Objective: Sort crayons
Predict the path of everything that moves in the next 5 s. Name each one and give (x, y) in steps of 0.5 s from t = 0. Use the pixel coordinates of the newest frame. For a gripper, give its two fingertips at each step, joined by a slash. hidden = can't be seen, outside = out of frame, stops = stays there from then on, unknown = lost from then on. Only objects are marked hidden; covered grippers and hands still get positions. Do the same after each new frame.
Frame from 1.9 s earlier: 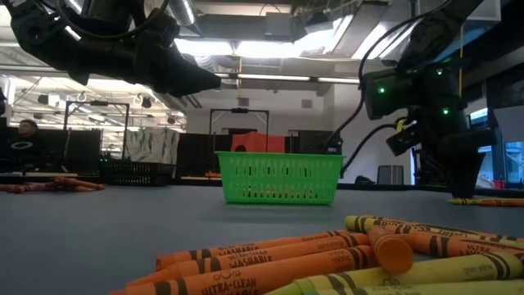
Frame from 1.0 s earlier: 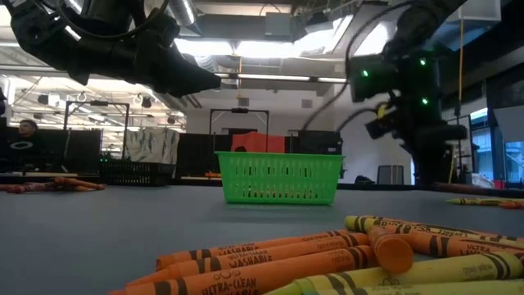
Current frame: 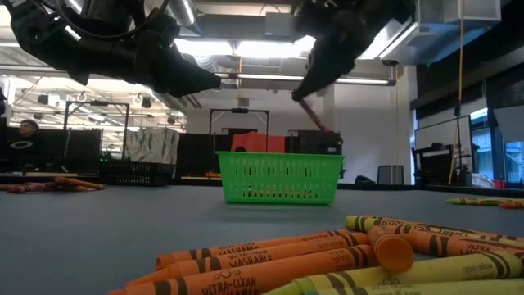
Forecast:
red crayon: (312, 115) (288, 121) (288, 148) hidden hidden hidden hidden hidden hidden hidden hidden
robot's right gripper: (295, 97)/(294, 98) (274, 106)/(273, 107) (272, 131)/(272, 132) (288, 116)/(283, 123) (365, 101)/(356, 111) (405, 131)/(395, 136) (430, 113)/(421, 120) (456, 129)/(446, 134) (454, 159)/(444, 162) (452, 186)/(441, 187) (468, 212)/(457, 209)

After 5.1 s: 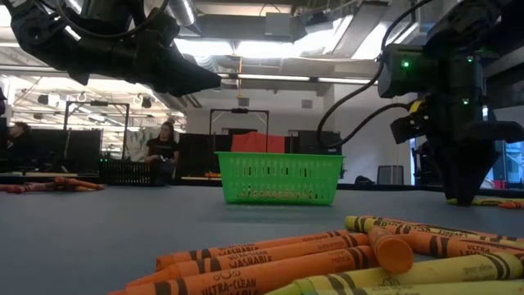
yellow crayon: (475, 202) (474, 197) (445, 167) (350, 124) (312, 75) (295, 61) (288, 60) (261, 75) (218, 105) (174, 135) (151, 147)
robot's left gripper: (221, 83)/(220, 80) (221, 83)/(220, 80) (221, 83)/(220, 80) (231, 74)/(230, 69) (269, 60)/(271, 55) (284, 59)/(286, 57) (294, 61)/(295, 59) (295, 56)/(295, 55) (247, 96)/(248, 96) (178, 136)/(178, 136) (148, 152)/(148, 153)
robot's right gripper: (468, 214)/(459, 211) (463, 212)/(461, 211) (414, 159)/(413, 160) (328, 107)/(328, 107) (297, 42)/(297, 42) (290, 36)/(290, 36) (285, 31)/(285, 31) (284, 42)/(284, 42) (309, 50)/(309, 53) (311, 53)/(312, 56) (312, 54)/(312, 57)

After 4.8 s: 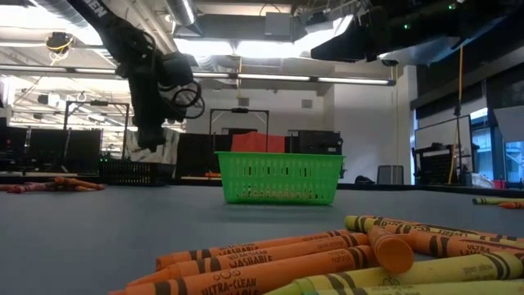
yellow crayon: (500, 201) (500, 201) (500, 201) (500, 201) (500, 201) (500, 201) (495, 197) (490, 194) (472, 181) (403, 134) (334, 86)
robot's left gripper: (153, 147)/(154, 147) (148, 150)/(149, 154) (204, 127)/(206, 128) (238, 98)/(236, 97) (233, 89)/(230, 87) (234, 89)/(231, 87) (234, 89)/(231, 87) (234, 90)/(231, 88) (236, 82)/(233, 80) (244, 70)/(244, 67) (258, 70)/(259, 66)
robot's right gripper: (311, 53)/(312, 56) (312, 54)/(312, 57) (313, 59)/(313, 62) (343, 98)/(342, 99) (428, 135)/(423, 135) (488, 179)/(474, 174) (514, 205)/(492, 197) (497, 205)/(493, 204) (459, 179)/(458, 178) (384, 124)/(384, 124) (324, 81)/(324, 81)

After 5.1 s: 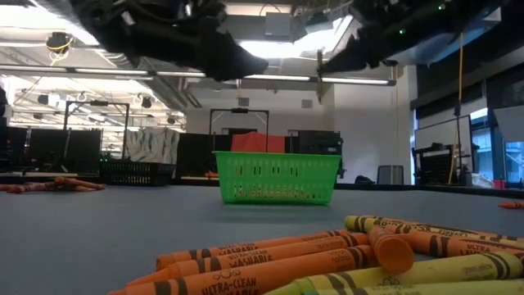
yellow crayon: (320, 76) (306, 69) (293, 61) (287, 62) (247, 89) (171, 135) (148, 152) hidden hidden hidden hidden
robot's left gripper: (267, 71)/(269, 67) (286, 69)/(289, 65) (299, 64)/(301, 60) (301, 57)/(302, 56) (249, 99)/(250, 99) (165, 137)/(165, 137) (139, 153)/(140, 155) (178, 148)/(181, 151) (253, 102)/(252, 101) (249, 95)/(248, 94) (251, 86)/(250, 83)
robot's right gripper: (317, 70)/(317, 70) (313, 53)/(313, 53) (298, 42)/(298, 42) (299, 36)/(299, 36) (308, 41)/(306, 47) (307, 41)/(305, 46) (307, 42)/(305, 47) (308, 44)/(306, 49) (327, 93)/(326, 94) (416, 121)/(412, 125) (463, 144)/(455, 146)

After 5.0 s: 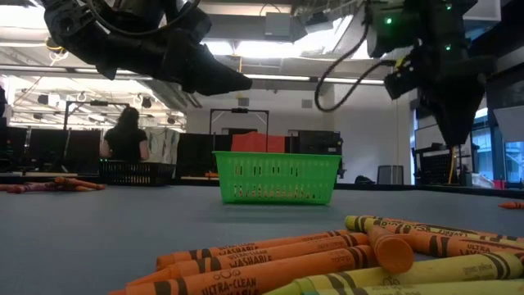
robot's left gripper: (251, 86)/(250, 83) (251, 86)/(250, 84) (251, 86)/(250, 84) (251, 86)/(250, 84) (251, 86)/(250, 84) (251, 85)/(251, 83) (251, 86)/(250, 83) (251, 86)/(250, 83) (255, 66)/(255, 62) (257, 71)/(259, 69) (256, 75)/(257, 76)
robot's right gripper: (463, 144)/(455, 146) (514, 172)/(493, 169) outside/(520, 192) outside outside/(522, 200) outside outside outside (389, 88)/(386, 84) (312, 124)/(313, 122) (298, 130)/(304, 129)

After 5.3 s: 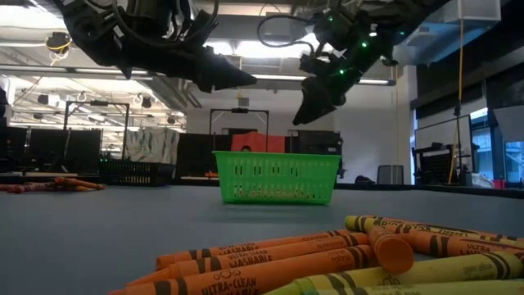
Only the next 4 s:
yellow crayon: hidden hidden hidden hidden hidden (301, 141) (282, 97) (277, 95) (272, 92)
robot's left gripper: (252, 79)/(255, 81) (238, 101)/(239, 99) (241, 92)/(241, 91) (241, 91)/(242, 90) (241, 90)/(242, 89) (241, 88)/(243, 87) (252, 80)/(253, 77) (275, 74)/(275, 70) (274, 76)/(274, 76)
robot's right gripper: (295, 124)/(304, 123) (300, 155)/(307, 155) (309, 182)/(312, 180) (308, 190)/(310, 189) (314, 189)/(314, 188) (304, 142)/(304, 142) (279, 91)/(279, 91) (269, 88)/(269, 88) (269, 89)/(270, 89)

